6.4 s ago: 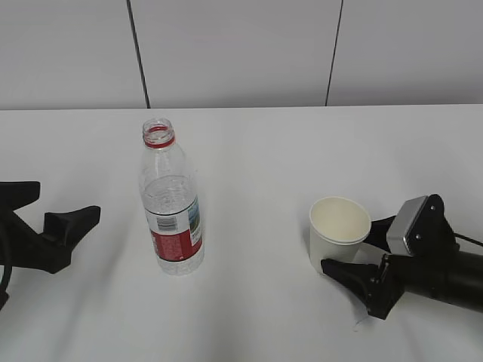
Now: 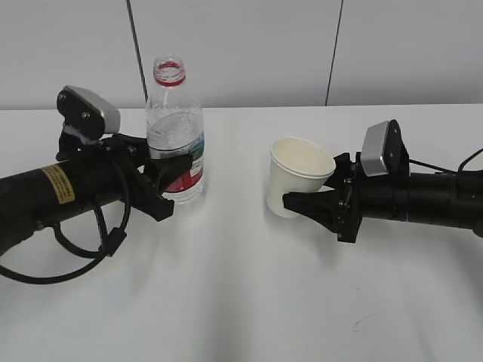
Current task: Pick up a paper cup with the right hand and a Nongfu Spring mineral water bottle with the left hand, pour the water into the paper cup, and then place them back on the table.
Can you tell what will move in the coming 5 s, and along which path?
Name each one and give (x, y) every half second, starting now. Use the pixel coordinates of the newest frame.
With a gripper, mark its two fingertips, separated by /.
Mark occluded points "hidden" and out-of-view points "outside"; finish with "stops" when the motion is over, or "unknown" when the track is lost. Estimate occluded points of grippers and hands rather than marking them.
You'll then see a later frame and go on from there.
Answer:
clear water bottle with red label: (175, 135) (175, 134) (174, 133) (174, 132) (173, 131) (173, 130) (173, 129) (172, 127) stops
white paper cup: (298, 177) (295, 179) (291, 180) (287, 181) (284, 182) (280, 184) (277, 185) (273, 186) (269, 188) (266, 189) (262, 190)
robot's left gripper: (173, 148)/(187, 159) (182, 96)/(195, 110) (181, 68)/(193, 85) (177, 75)/(184, 95) (180, 91)/(184, 112) (172, 95)/(174, 115) (167, 95)/(168, 116) (167, 96)/(166, 117) stops
robot's right gripper: (287, 200)/(296, 177) (283, 197)/(289, 175) (254, 180)/(259, 160) (258, 187)/(262, 168) (248, 200)/(253, 180) (250, 197)/(257, 177) (249, 196)/(255, 175) (249, 199)/(255, 178) (247, 202)/(252, 181) (247, 203)/(252, 182) (248, 209)/(253, 187)

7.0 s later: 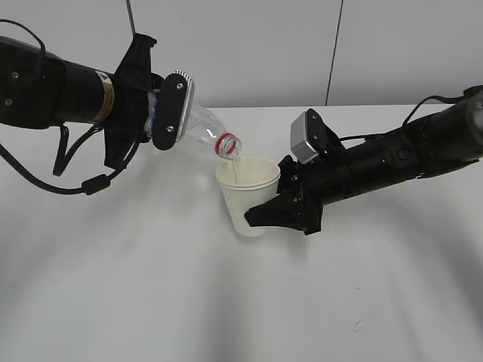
clear water bottle with red label: (169, 120) (170, 120) (171, 120) (172, 120) (173, 120) (174, 120) (175, 120) (176, 120) stops

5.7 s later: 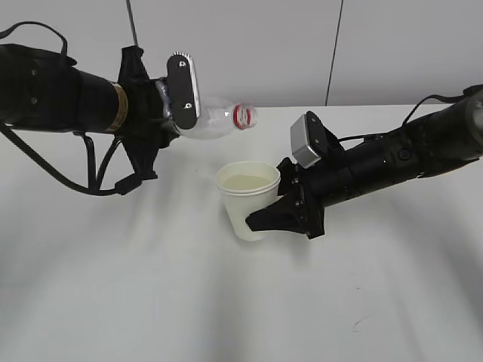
clear water bottle with red label: (180, 120) (185, 103) (178, 99) (166, 108) (165, 127) (168, 134) (170, 138) (171, 141) stops
white paper cup: (248, 200) (247, 187) (248, 175) (257, 150) (277, 121) (286, 134) (284, 141) (283, 143) (282, 149) (281, 153) (281, 154)
robot's left gripper: (173, 108)/(176, 128) (174, 108)/(185, 123) (169, 109)/(182, 120) (162, 122)/(177, 130) (164, 139)/(179, 145) (167, 148)/(181, 154) (169, 151)/(183, 157) (171, 156)/(185, 162) (172, 155)/(186, 162) (168, 153)/(189, 162) (165, 150)/(192, 162)
robot's right gripper: (250, 222)/(251, 199) (246, 209)/(249, 187) (244, 201)/(248, 179) (249, 171)/(260, 153) (266, 139)/(283, 124) (273, 150)/(291, 136) (270, 159)/(288, 145) (270, 159)/(288, 145) (270, 164)/(288, 149) (269, 169)/(286, 155) (266, 170)/(290, 152)

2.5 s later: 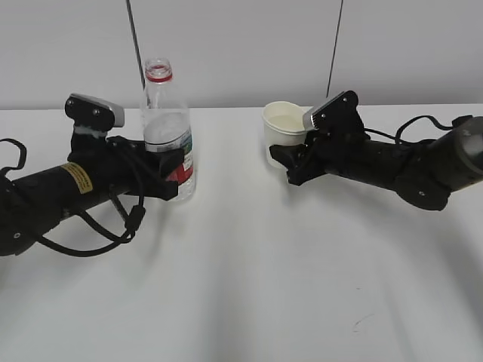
clear water bottle with red label: (168, 134) (170, 138) (171, 141) stops
white paper cup: (286, 134) (284, 141) (283, 143) (282, 149) (281, 153) stops
robot's left gripper: (167, 147)/(181, 153) (169, 151)/(183, 157) (171, 156)/(185, 162) (172, 155)/(186, 162) (168, 153)/(188, 162) (165, 150)/(192, 162) (155, 163)/(182, 175) (117, 170)/(147, 181) (57, 159)/(92, 165) (19, 153)/(59, 156) (37, 143)/(74, 145)
robot's right gripper: (273, 151)/(291, 137) (270, 159)/(288, 145) (270, 159)/(288, 145) (270, 163)/(288, 149) (269, 169)/(286, 155) (267, 170)/(290, 152) (269, 178)/(293, 160) (277, 179)/(301, 162) (314, 168)/(342, 156) (365, 157)/(396, 152) (385, 145)/(418, 142)

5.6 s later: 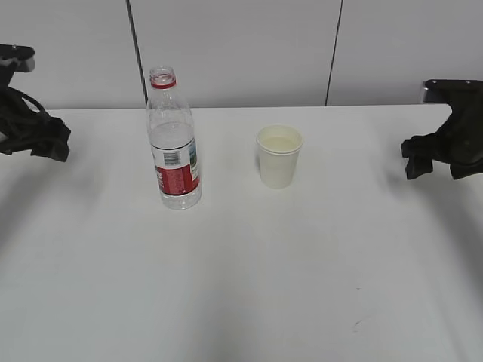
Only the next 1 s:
robot's left gripper: (24, 143)/(59, 148) outside/(15, 155) outside/(18, 166)
robot's right gripper: (411, 173)/(450, 173) (420, 176)/(461, 175) (418, 177)/(458, 178)

